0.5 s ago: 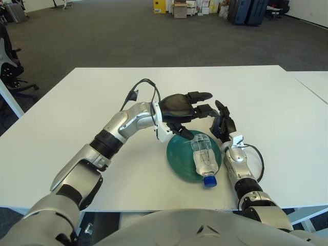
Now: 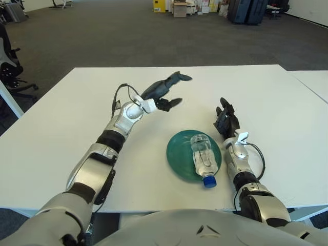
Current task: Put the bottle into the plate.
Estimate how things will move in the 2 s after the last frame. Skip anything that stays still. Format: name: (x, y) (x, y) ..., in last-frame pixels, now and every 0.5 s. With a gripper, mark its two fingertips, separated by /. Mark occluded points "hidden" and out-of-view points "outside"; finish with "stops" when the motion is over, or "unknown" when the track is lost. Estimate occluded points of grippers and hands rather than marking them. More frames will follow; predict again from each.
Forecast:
left gripper: (182, 99)/(192, 78) (163, 94)/(163, 82) (153, 96)/(148, 87) (148, 103)/(144, 95) (147, 107)/(145, 99)
right gripper: (218, 107)/(221, 98) (218, 108)/(222, 99) (220, 108)/(225, 99) (223, 108)/(228, 100) (225, 109)/(228, 100)

